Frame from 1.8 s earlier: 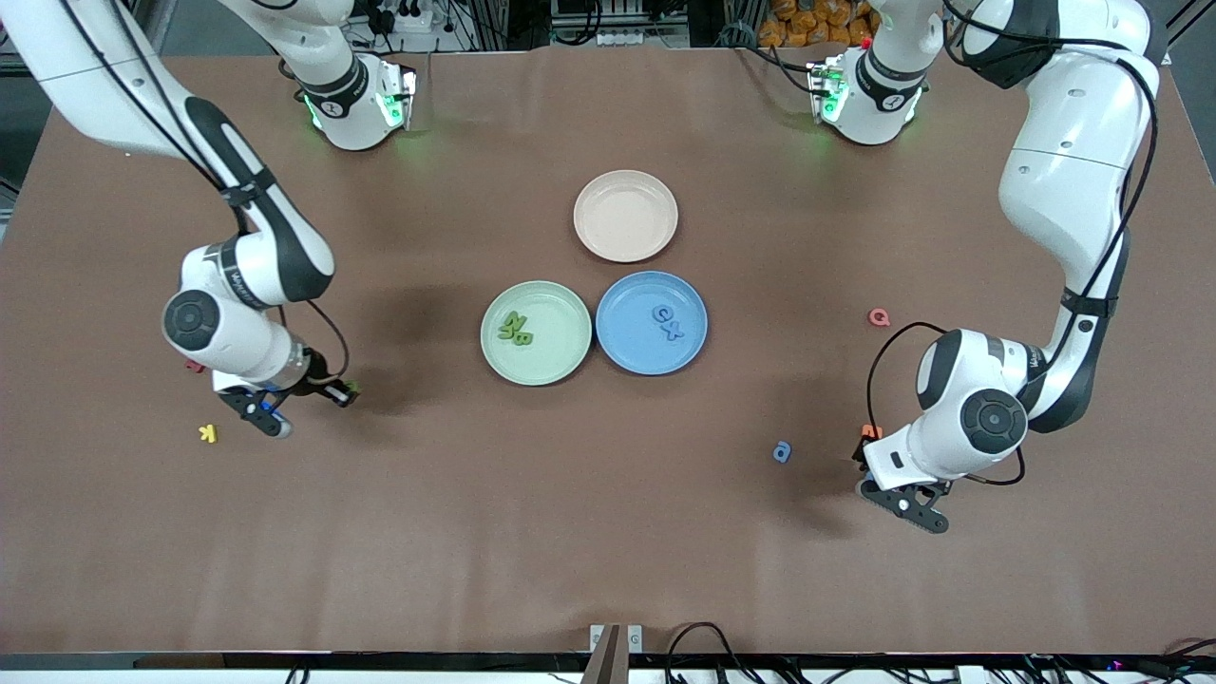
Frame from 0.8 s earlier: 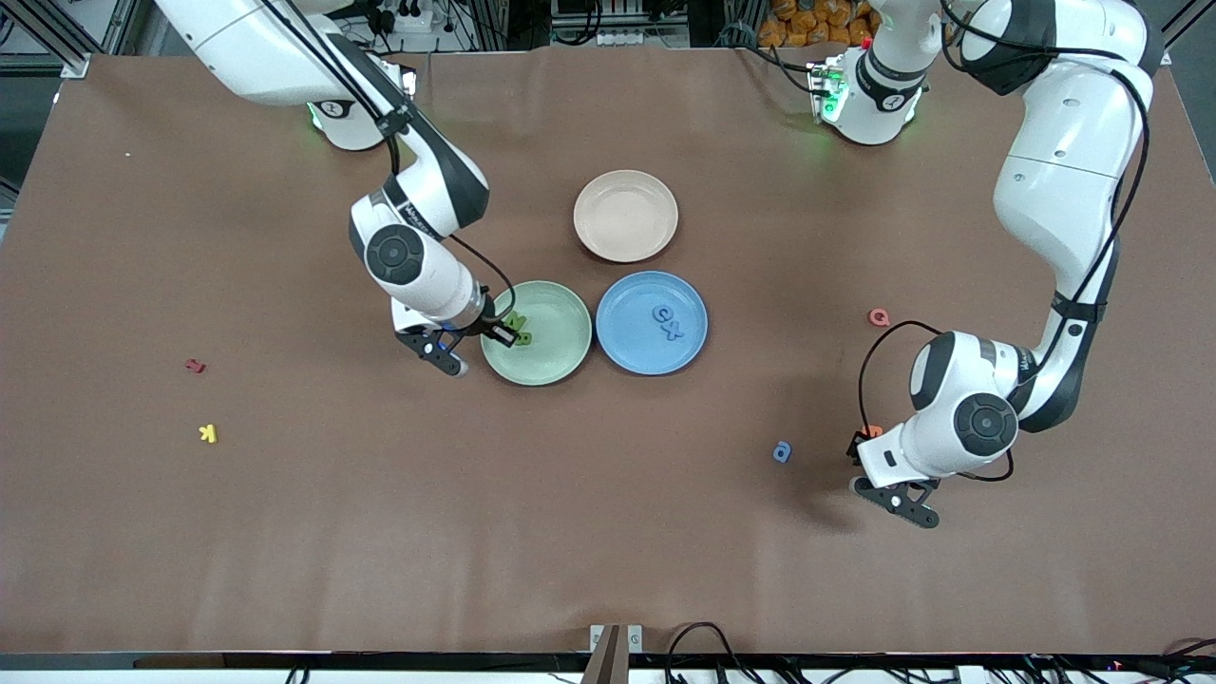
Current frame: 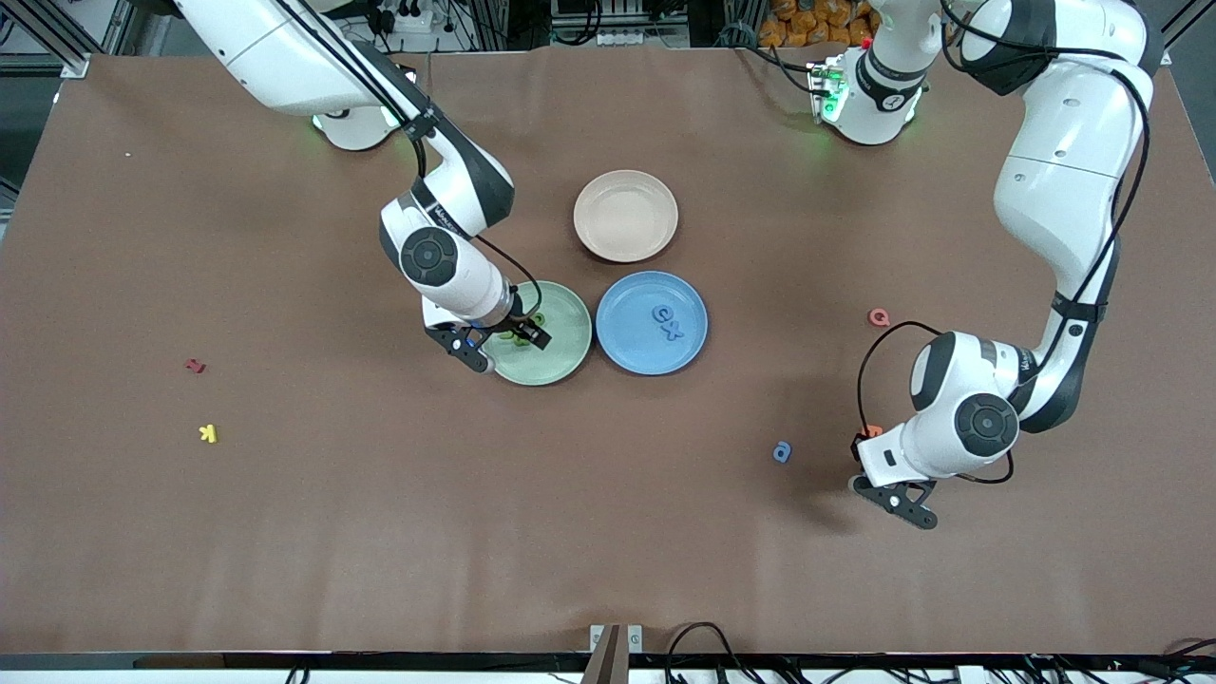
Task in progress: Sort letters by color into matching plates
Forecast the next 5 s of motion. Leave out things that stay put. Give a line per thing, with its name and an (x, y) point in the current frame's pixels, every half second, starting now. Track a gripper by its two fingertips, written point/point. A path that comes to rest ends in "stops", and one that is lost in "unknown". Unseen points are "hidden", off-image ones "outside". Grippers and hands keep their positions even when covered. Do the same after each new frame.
robot's left gripper: (866, 468)/(880, 475) (867, 473)/(881, 480) (860, 462)/(874, 469) (841, 431)/(856, 438) (796, 392)/(811, 397) (741, 352)/(756, 356) (684, 314)/(699, 316) (666, 301)/(681, 303) (645, 291)/(683, 296) (654, 309)/(707, 312) (702, 346)/(755, 355)
robot's right gripper: (510, 317)/(540, 338) (454, 344)/(496, 365) (354, 383)/(400, 397) (262, 395)/(309, 406) (212, 396)/(262, 404) (154, 367)/(210, 375) (101, 332)/(161, 341) (28, 284)/(97, 293) (36, 285)/(110, 288) (68, 288)/(143, 286) (94, 305)/(165, 305)

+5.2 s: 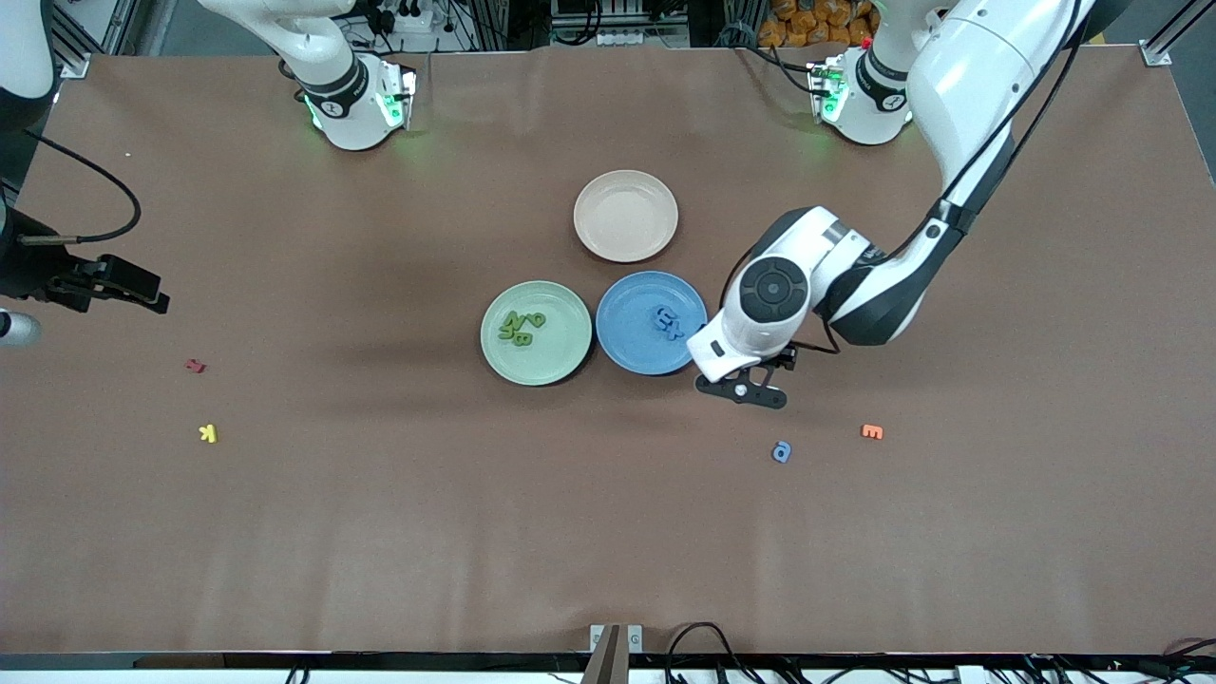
robot's left gripper: (714, 353)/(768, 364) (737, 380)/(789, 395) (749, 397)/(801, 414) (755, 416)/(805, 433) (764, 426)/(811, 444) (766, 432)/(808, 450) (767, 438)/(804, 454) (765, 442)/(796, 456) (767, 445)/(792, 457) stops
robot's right gripper: (91, 305)/(163, 305) (65, 296)/(140, 298) (47, 293)/(125, 295) stops

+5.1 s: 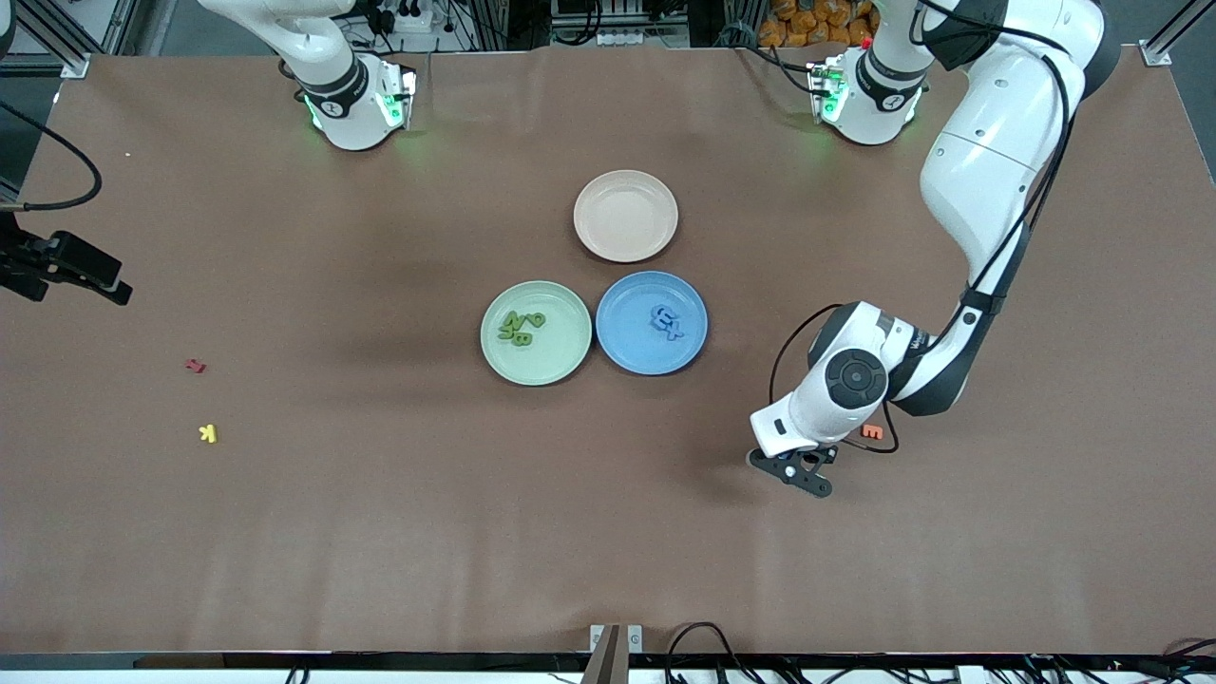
robot's left gripper: (773, 449)/(787, 455) (765, 431)/(779, 437) (744, 404)/(759, 409) (701, 370)/(716, 374) (663, 324)/(677, 328) (640, 299)/(654, 302) (631, 296)/(662, 303) (628, 302)/(668, 311) (635, 317)/(676, 323) (665, 341)/(707, 345) (703, 369)/(745, 372)

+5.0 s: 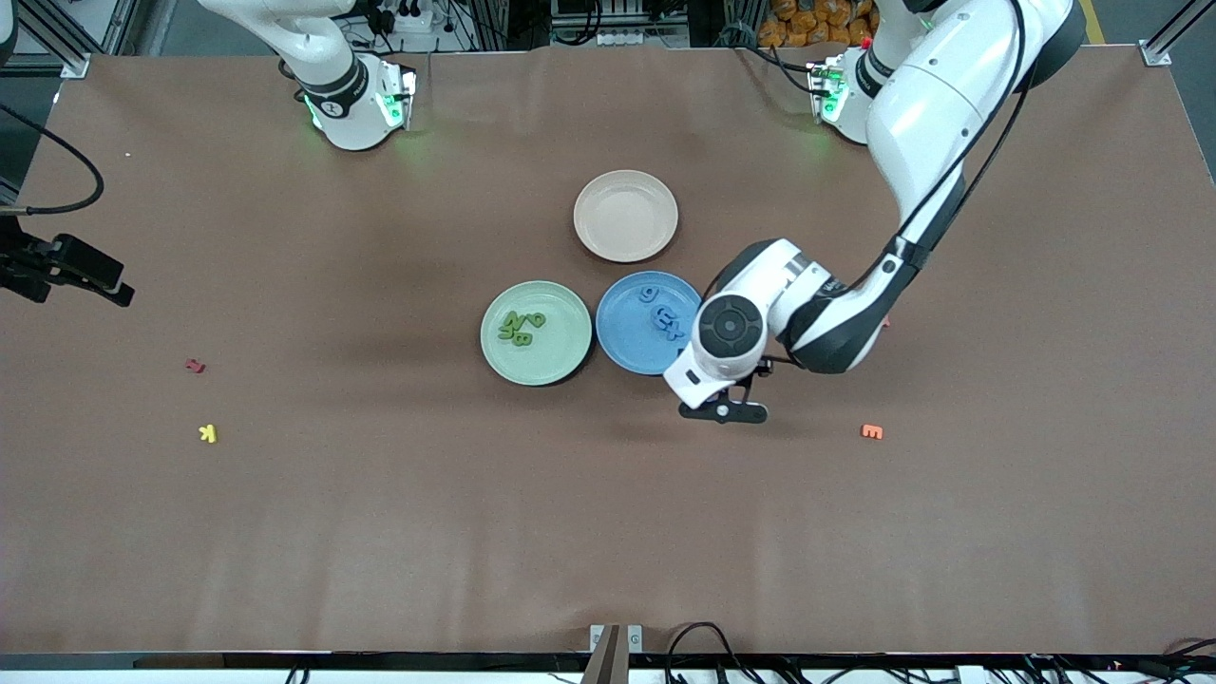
robot's left gripper: (700, 367)/(742, 370) (726, 384)/(770, 386) (743, 393)/(793, 396) (765, 404)/(819, 405) (799, 417)/(853, 414) (834, 425)/(889, 423) (886, 430)/(943, 432) (936, 421)/(1000, 424) (968, 400)/(1035, 402) (999, 359)/(1073, 360) (1013, 316)/(1091, 316)

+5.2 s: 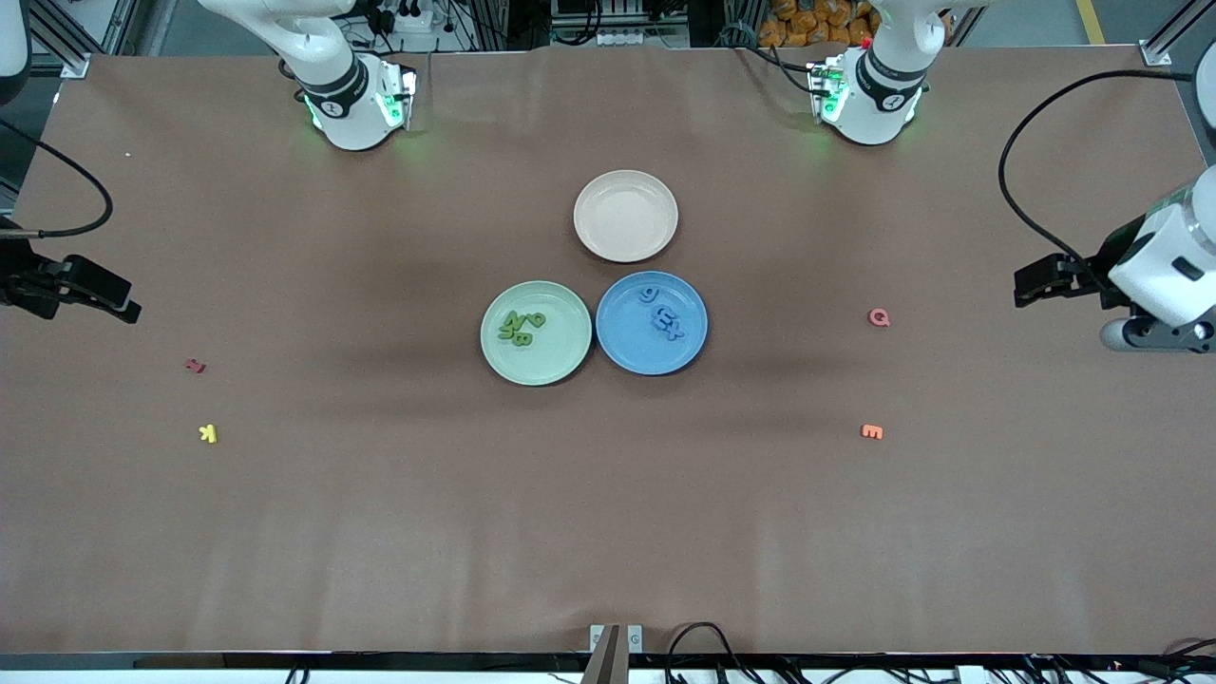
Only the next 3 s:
robot's left gripper: (1019, 303)/(1098, 303) (1032, 276)/(1114, 277) (1030, 268)/(1113, 271) (1020, 274)/(1104, 278) (1030, 267)/(1114, 270) (1041, 269)/(1125, 271) (1047, 267)/(1132, 270)
robot's right gripper: (59, 312)/(134, 315) (66, 321)/(141, 324) (68, 335)/(142, 338) (76, 351)/(149, 355) (76, 348)/(150, 351) (69, 328)/(144, 331) (68, 327)/(143, 329)

